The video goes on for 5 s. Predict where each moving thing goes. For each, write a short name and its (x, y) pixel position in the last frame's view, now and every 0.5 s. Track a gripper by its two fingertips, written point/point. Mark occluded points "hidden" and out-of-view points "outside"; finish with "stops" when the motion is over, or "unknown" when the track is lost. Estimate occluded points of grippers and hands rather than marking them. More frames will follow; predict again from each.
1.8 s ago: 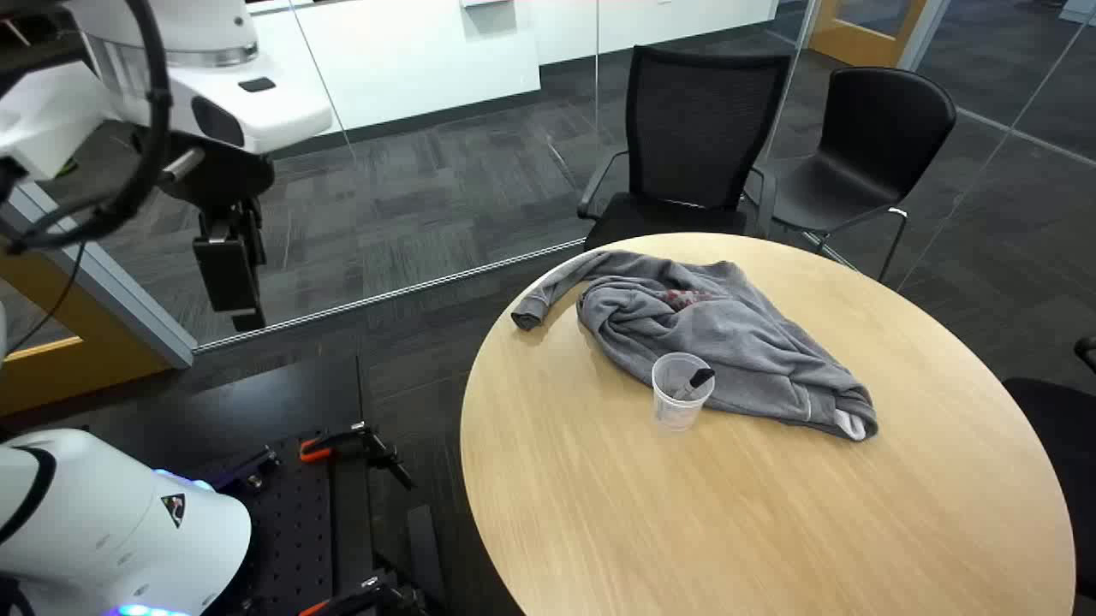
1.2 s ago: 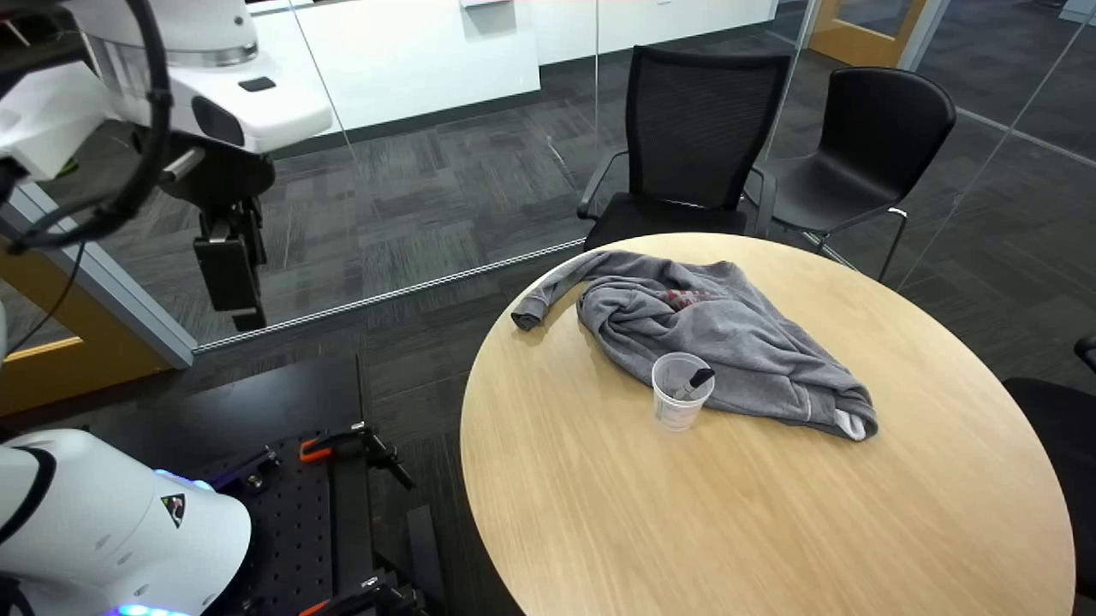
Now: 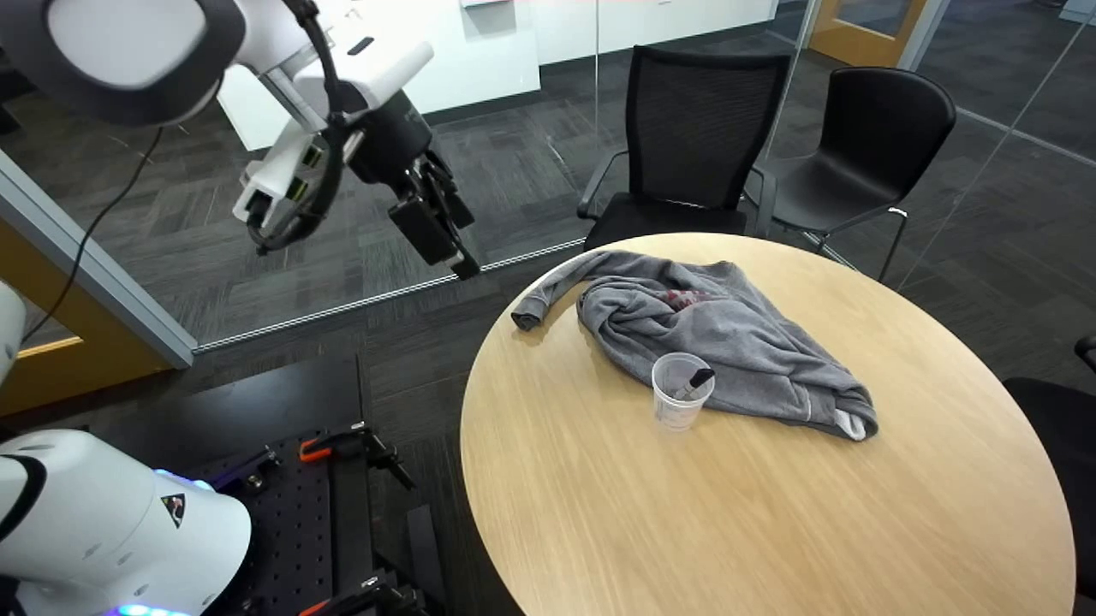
gripper: (474, 269)/(467, 223) (527, 305)/(522, 253) (566, 341)/(555, 290) (603, 350)/(586, 301) (610, 353)/(592, 304) (645, 359)/(626, 308) (663, 379)/(646, 330) (666, 385)/(649, 340) (674, 381)/(661, 348) (684, 376)/(673, 355) (692, 386)/(679, 362)

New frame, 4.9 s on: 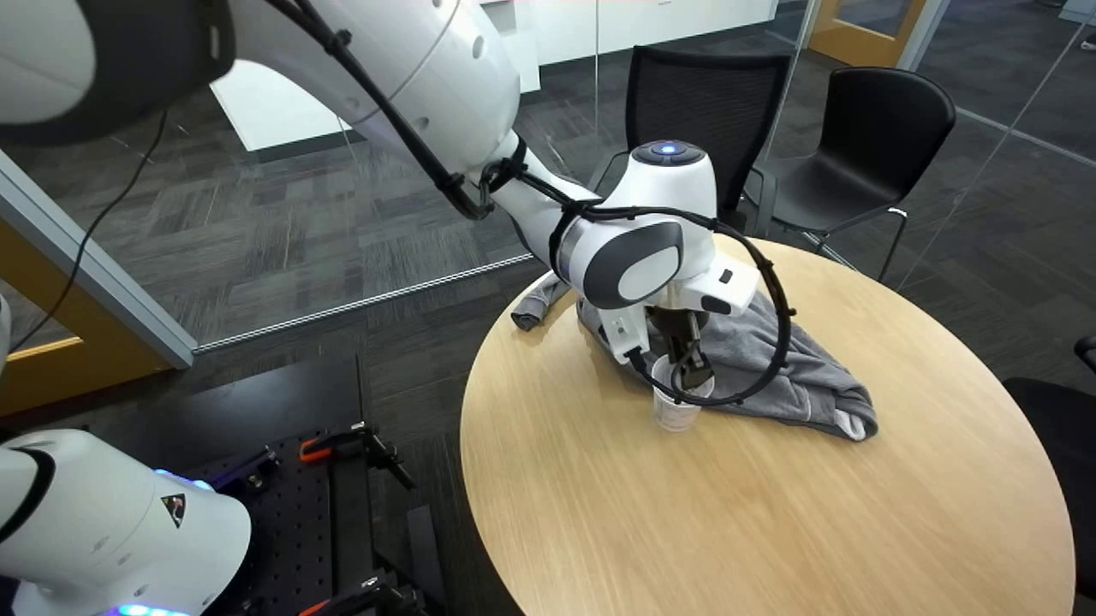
black and grey marker: (688, 392) (688, 392) (691, 392) (694, 392) (694, 392) (683, 380) (652, 352) (598, 341) (548, 354) (539, 360) (538, 376)
gripper: (691, 385)/(678, 361) (701, 389)/(688, 367) (706, 389)/(693, 368) (707, 383)/(701, 373) (710, 381)/(704, 370) (700, 370)/(693, 359) (682, 331)/(674, 319) (616, 311)/(606, 302) (566, 325)/(556, 318) (558, 328)/(548, 322) (555, 348)/(545, 342)

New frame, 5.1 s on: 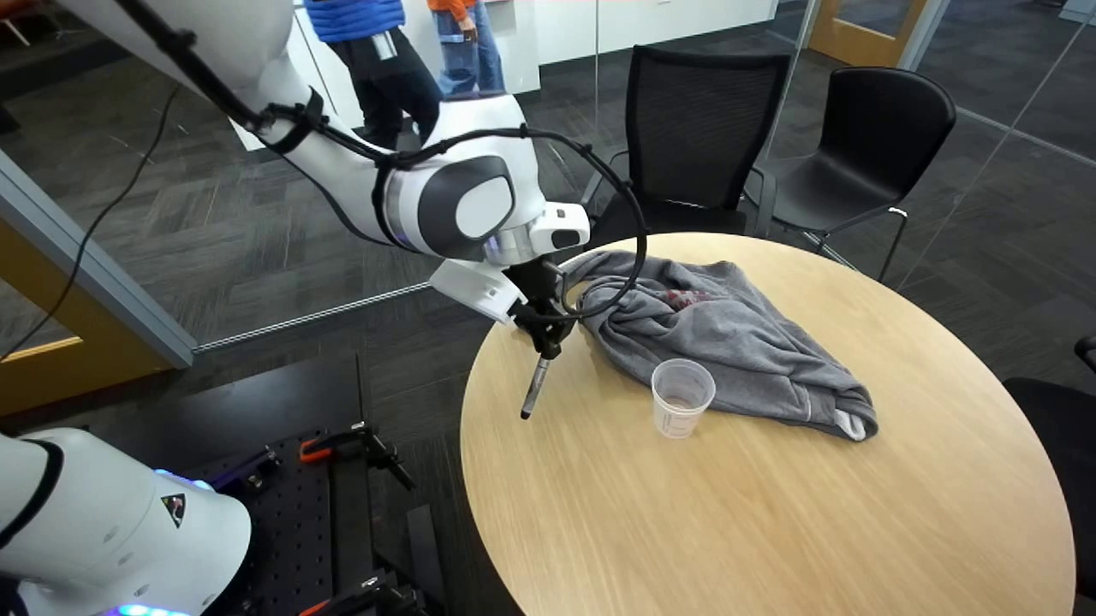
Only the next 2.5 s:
black and grey marker: (538, 382) (549, 390) (556, 397) (561, 403) stops
gripper: (555, 352)/(545, 347) (564, 360)/(553, 356) (572, 368)/(561, 365) (575, 376)/(564, 373) (588, 377)/(565, 372) (600, 369)/(558, 360)

